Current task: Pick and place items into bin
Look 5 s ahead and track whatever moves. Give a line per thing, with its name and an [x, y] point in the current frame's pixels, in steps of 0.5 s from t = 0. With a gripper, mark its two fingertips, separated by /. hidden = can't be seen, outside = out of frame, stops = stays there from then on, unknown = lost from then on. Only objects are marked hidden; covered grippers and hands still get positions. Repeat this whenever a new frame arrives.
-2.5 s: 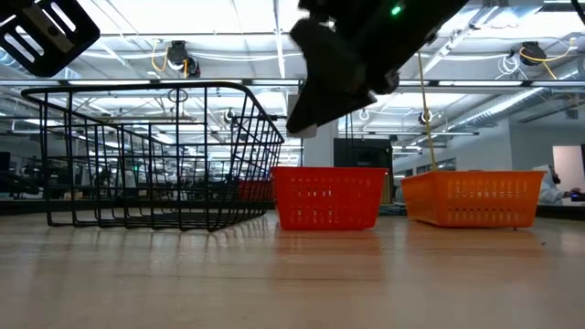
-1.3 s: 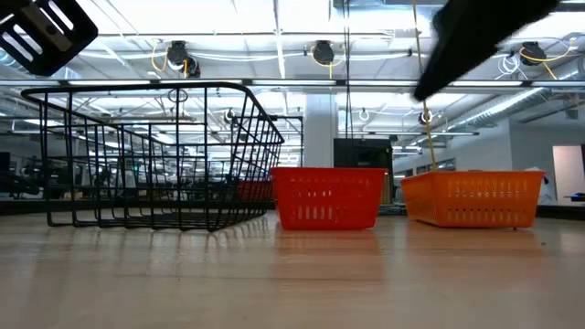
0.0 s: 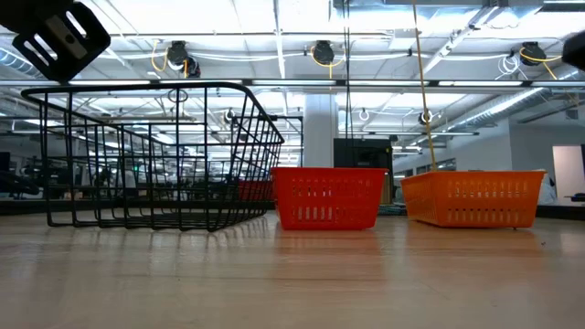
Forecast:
large white power adapter: hidden hidden hidden [468, 139] [342, 141] [320, 146] [325, 183] [327, 198] stops
robot's left gripper: outside outside outside outside outside outside outside [235, 38]/[229, 13] [255, 59]/[252, 38] [258, 73]/[256, 54] [257, 75]/[255, 56]
robot's right gripper: outside outside outside [446, 94]/[430, 103] [333, 117]/[334, 117] [313, 118]/[321, 122] [296, 91]/[306, 96] [329, 64]/[335, 62] [357, 115]/[358, 119] [361, 145]/[362, 148] [367, 170]/[367, 173]

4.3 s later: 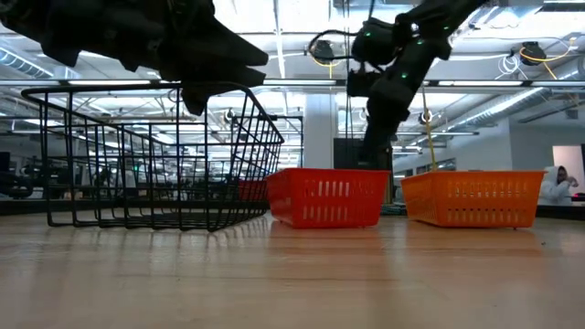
teal braided cable: [386, 210] [386, 210] [386, 210] [389, 210] [380, 187] [339, 127] [282, 72] [239, 77] [201, 199] [143, 214] [143, 214]
robot's left gripper: [258, 73]/[256, 56] [257, 75]/[255, 56] [257, 75]/[255, 56] [257, 74]/[255, 55] [257, 72]/[256, 52] [220, 25]/[216, 4] [186, 25]/[182, 8] [185, 30]/[181, 13] stops
robot's right gripper: [358, 135]/[359, 139] [364, 160]/[364, 163] [371, 184]/[370, 184] [378, 194]/[377, 193] [363, 178]/[363, 178] [317, 97]/[317, 97] [255, 27]/[255, 27] [227, 7]/[227, 7] [207, 5]/[210, 21] [277, 33]/[283, 39] [329, 112]/[332, 111]

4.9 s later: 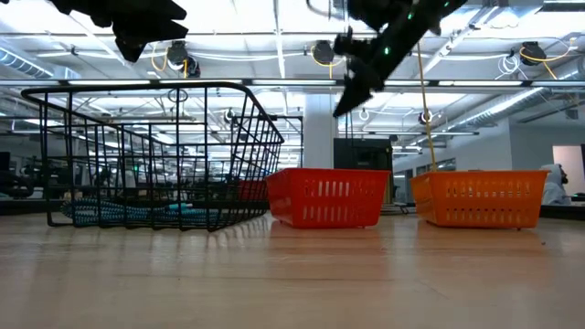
teal braided cable: [143, 214] [143, 214] [143, 214] [143, 214] [143, 214] [143, 214] [141, 214] [135, 213] [133, 213] stops
black and white braided cable: [384, 209] [384, 209] [384, 209] [383, 204] [340, 146] [270, 80] [221, 94] [201, 171] [194, 202] stops
robot's left gripper: [183, 33]/[179, 17] [182, 36]/[178, 20] [181, 32]/[176, 16] [181, 32]/[176, 16] [181, 32]/[176, 16] [181, 31]/[177, 15] [183, 24]/[178, 7] [184, 25]/[179, 8] outside [128, 13]/outside [104, 13]/outside
robot's right gripper: [326, 98]/[330, 98] [345, 137]/[347, 139] [368, 186]/[367, 184] [368, 196]/[368, 193] [326, 135]/[326, 135] [256, 15]/[256, 15] [216, 26]/[217, 31] [217, 17]/[227, 43] [276, 11]/[279, 36] [371, 6]/[361, 39] [441, 0]/[417, 34]

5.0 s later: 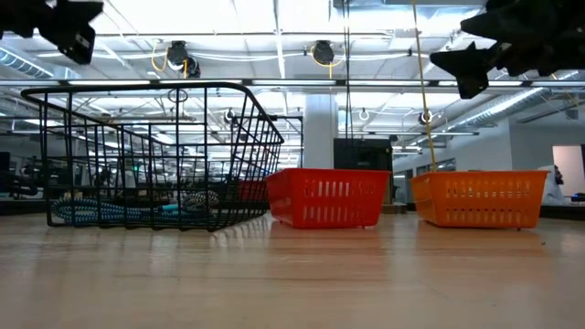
robot's left gripper: [104, 13]/outside [113, 49]/[95, 36] [127, 73]/[116, 65] [128, 79]/[116, 72] stops
robot's right gripper: [441, 0]/[417, 34] [470, 9]/[438, 39] [466, 54]/[439, 75] [463, 62]/[438, 80] stops

